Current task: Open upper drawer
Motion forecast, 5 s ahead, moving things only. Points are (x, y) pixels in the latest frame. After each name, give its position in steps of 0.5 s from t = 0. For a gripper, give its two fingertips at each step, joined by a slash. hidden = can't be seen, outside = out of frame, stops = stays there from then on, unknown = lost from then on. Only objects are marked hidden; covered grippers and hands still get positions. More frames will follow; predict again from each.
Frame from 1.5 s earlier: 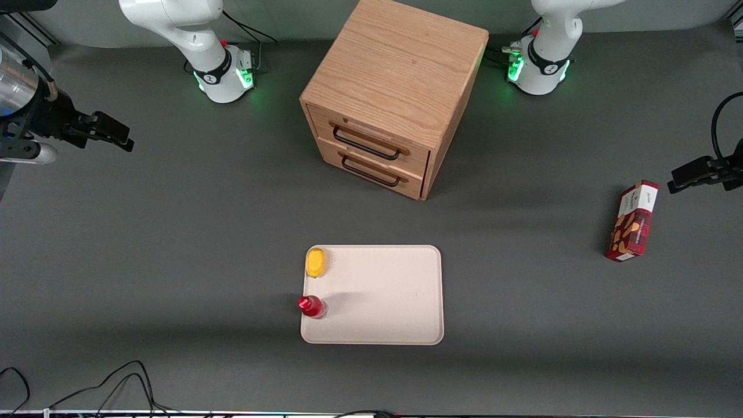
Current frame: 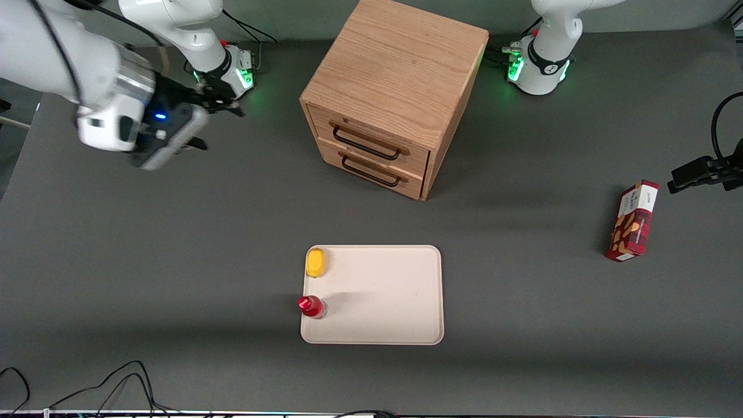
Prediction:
wooden upper drawer with black handle: (391, 99) (391, 99) (391, 99) (391, 99) (391, 99) (390, 102) (380, 121) (369, 141) (359, 158) (350, 175) (346, 182)
gripper: (208, 145)/(241, 114) (308, 164)/(329, 128) (343, 169)/(359, 137) (350, 172)/(366, 141) (350, 175)/(366, 145) (353, 177)/(369, 147) (338, 198)/(356, 169) (329, 219)/(348, 192) (314, 237)/(335, 210) (305, 256)/(326, 230) (288, 269)/(311, 242)

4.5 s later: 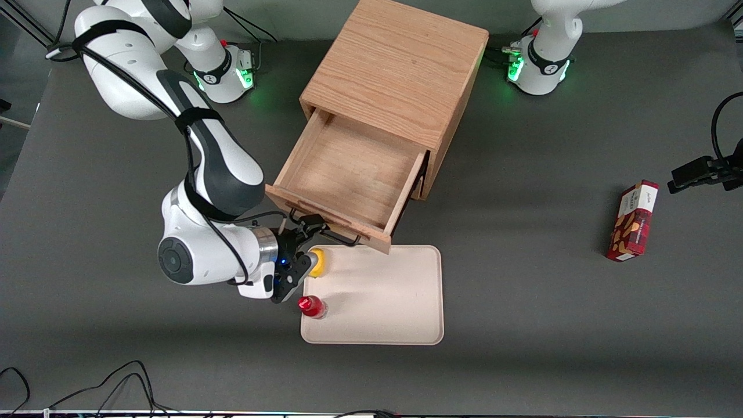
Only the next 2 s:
gripper: (306, 254)/(327, 228) (290, 268)/(312, 241) (253, 274)/(281, 244) (151, 208)/(197, 181) (99, 111)/(149, 103)

